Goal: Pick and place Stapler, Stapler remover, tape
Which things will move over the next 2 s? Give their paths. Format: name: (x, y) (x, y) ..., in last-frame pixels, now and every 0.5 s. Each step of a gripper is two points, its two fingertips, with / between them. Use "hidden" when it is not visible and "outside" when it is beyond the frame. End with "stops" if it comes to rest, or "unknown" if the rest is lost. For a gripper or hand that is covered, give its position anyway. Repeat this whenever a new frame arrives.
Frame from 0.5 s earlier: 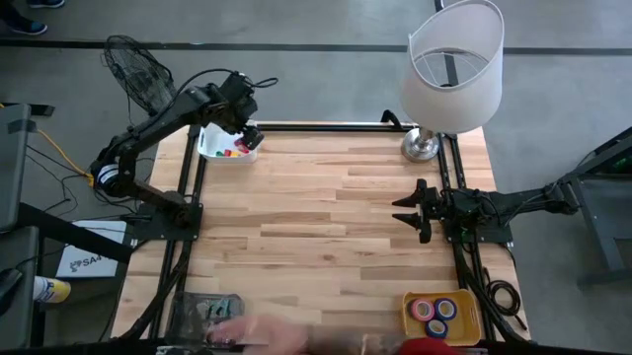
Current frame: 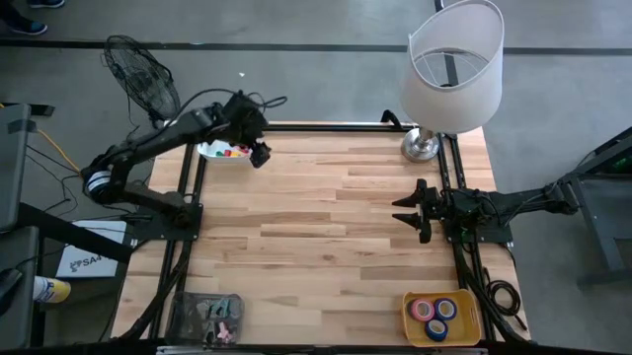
robot's left gripper: (263, 135)/(270, 148) (247, 159)/(252, 174) (241, 177)/(243, 194) (246, 173)/(250, 190) (247, 173)/(251, 190)

